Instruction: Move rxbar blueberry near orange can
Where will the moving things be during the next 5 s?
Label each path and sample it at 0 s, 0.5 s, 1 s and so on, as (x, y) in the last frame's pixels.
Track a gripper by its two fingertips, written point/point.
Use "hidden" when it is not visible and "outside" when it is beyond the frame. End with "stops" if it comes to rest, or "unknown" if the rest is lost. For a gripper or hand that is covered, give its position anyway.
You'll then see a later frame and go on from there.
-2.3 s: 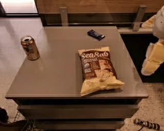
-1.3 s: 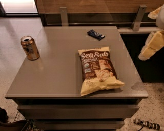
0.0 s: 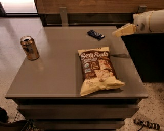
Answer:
robot gripper with yellow fingers: (113, 35)/(134, 16) (110, 35)/(130, 18) (105, 33)/(124, 19) (99, 31)/(117, 19) (95, 33)/(112, 21) (93, 37)/(109, 25) (93, 41)/(107, 28) (92, 40)/(103, 30) (94, 37)/(97, 32) stops

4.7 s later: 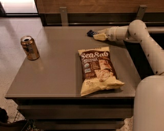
blue rxbar snack bar: (96, 35) (96, 35) (96, 35) (96, 34) (97, 34) (97, 28) (98, 23) (93, 21) (89, 19) (82, 18) (70, 23)
robot gripper with yellow fingers: (94, 37)/(97, 32) (94, 37)/(97, 32) (94, 36)/(98, 32) (94, 36)/(98, 31) (95, 35)/(99, 30) (95, 30)/(100, 25) (96, 25)/(101, 20) (91, 23)/(97, 17) (86, 21)/(92, 14) (80, 21)/(85, 14) (70, 26)/(74, 17)

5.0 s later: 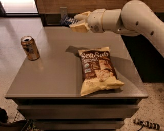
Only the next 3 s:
blue rxbar snack bar: (70, 23) (64, 25) (57, 30) (49, 38) (44, 45) (49, 49) (50, 51)
robot gripper with yellow fingers: (70, 26)/(74, 17) (64, 28)/(67, 19) (56, 34)/(60, 25) (48, 41)/(52, 32) (42, 48)/(47, 39) (47, 52)/(52, 44) (48, 54)/(53, 46)

